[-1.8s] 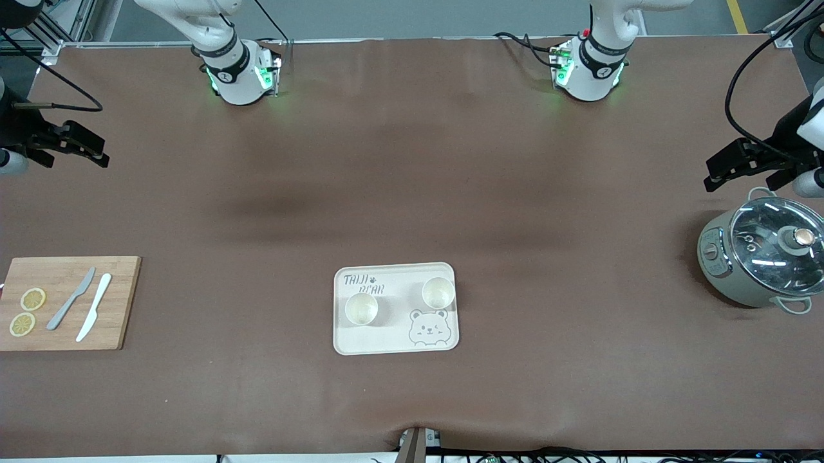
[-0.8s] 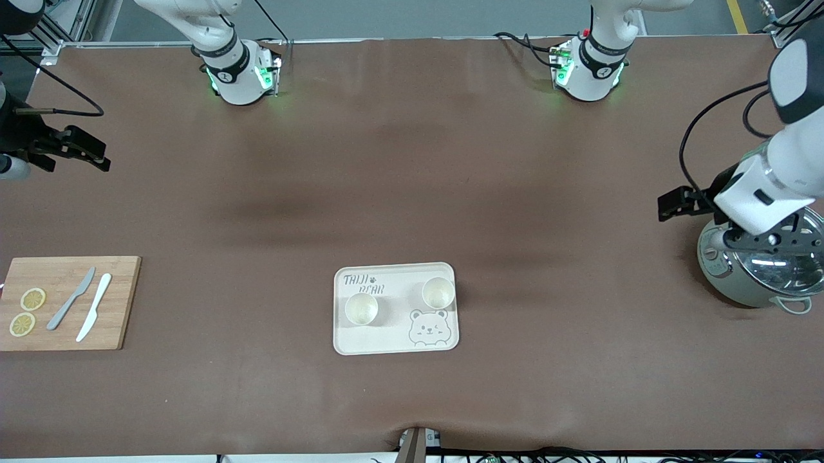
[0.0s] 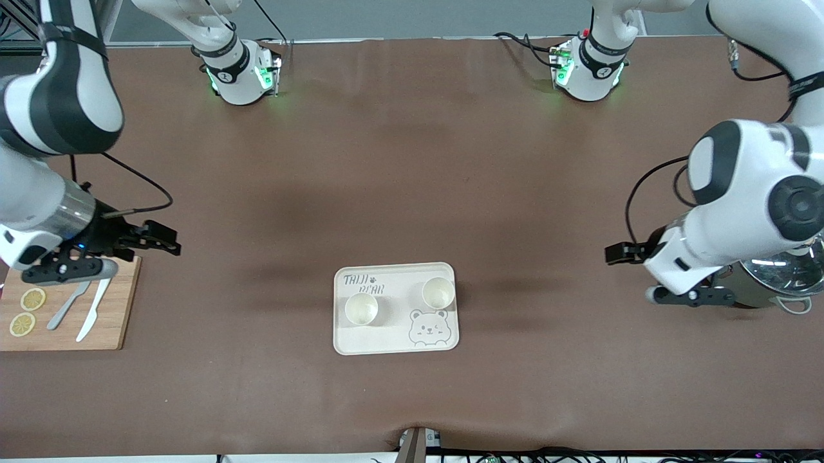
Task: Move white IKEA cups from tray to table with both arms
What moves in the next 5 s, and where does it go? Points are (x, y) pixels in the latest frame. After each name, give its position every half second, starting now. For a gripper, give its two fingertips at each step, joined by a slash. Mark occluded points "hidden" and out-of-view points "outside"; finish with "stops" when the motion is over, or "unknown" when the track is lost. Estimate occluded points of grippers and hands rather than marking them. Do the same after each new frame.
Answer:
white cup: (362, 309) (362, 309) (362, 309) (362, 309) (362, 309) (362, 309) (362, 309) (362, 307) (362, 306) (356, 304) (337, 300)
white cup: (438, 293) (438, 293) (438, 293) (438, 293) (438, 293) (438, 293) (438, 293) (438, 292) (438, 291) (446, 291) (474, 291)
robot's left gripper: (610, 261)/(654, 261) (559, 261)/(601, 259) (524, 264)/(563, 257) (485, 279)/(521, 269) (460, 285)/(495, 276) (447, 287)/(481, 280) (439, 289)/(473, 283) (439, 289)/(468, 284) (450, 288)/(452, 288) (449, 291)/(450, 291) (474, 292)/(475, 291)
robot's right gripper: (135, 257)/(177, 251) (188, 285)/(229, 279) (250, 298)/(289, 295) (291, 303)/(327, 302) (312, 305)/(348, 302) (322, 307)/(357, 304) (333, 308)/(367, 304) (333, 310)/(367, 306) (342, 310)/(360, 308) (350, 310)/(353, 310) (350, 312)/(351, 311)

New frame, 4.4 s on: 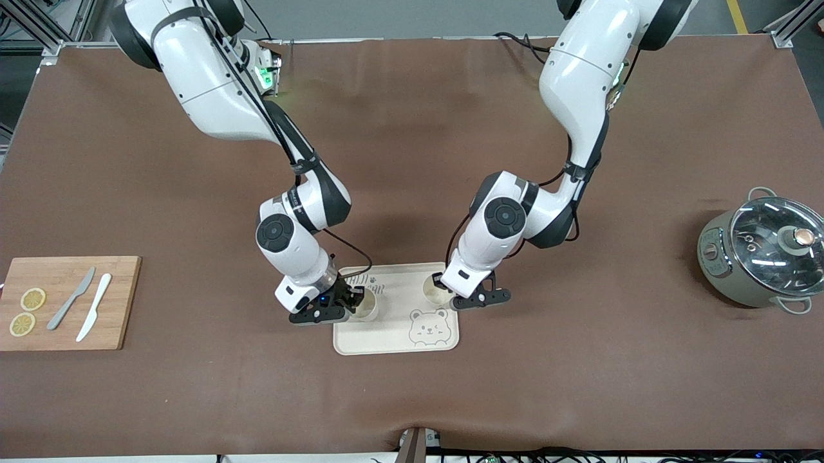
white cup: (362, 305) (342, 301) (323, 297) (248, 296) (173, 295) (167, 305) (171, 311) (181, 314) stops
white cup: (438, 291) (466, 291) (494, 291) (551, 298) (608, 306) (620, 305) stops
robot's left gripper: (449, 289)/(450, 289) (462, 291)/(463, 291) (508, 291)/(509, 291) (570, 302)/(571, 302) (622, 310)/(624, 310) (636, 308)/(637, 308) (631, 309)/(633, 309) (635, 310)/(636, 311) (625, 310)/(644, 312) (622, 313)/(661, 317) (641, 311)/(683, 316)
robot's right gripper: (349, 310)/(354, 309) (351, 312)/(352, 311) (315, 302)/(317, 302) (210, 302)/(212, 301) (160, 306)/(161, 305) (155, 316)/(157, 315) (162, 321)/(163, 320) (174, 323)/(175, 323) (176, 325)/(178, 324) (162, 333)/(186, 318) (143, 334)/(175, 314)

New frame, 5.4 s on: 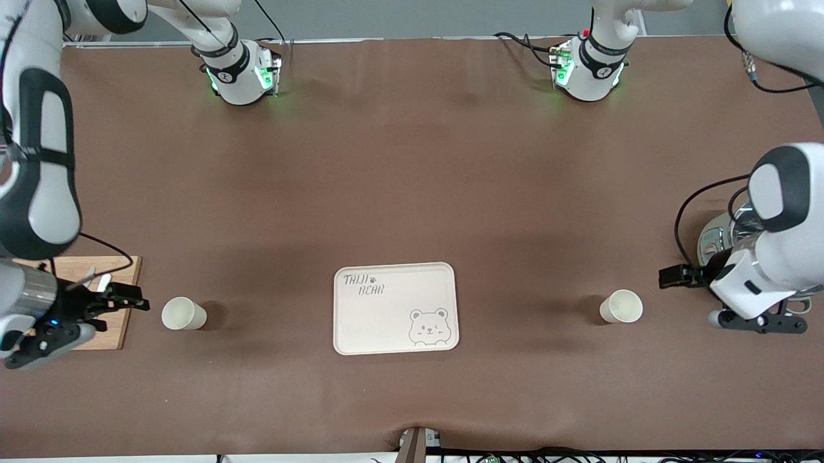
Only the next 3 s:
robot's left gripper: (662, 283)/(708, 286) (687, 240)/(737, 241) (709, 202)/(761, 202) (729, 182)/(786, 182) stops
robot's right gripper: (107, 324)/(146, 305) (36, 232)/(86, 217) (52, 195)/(101, 190) (15, 159)/(67, 158) (10, 163)/(64, 162) (2, 164)/(58, 165) (7, 168)/(62, 169)

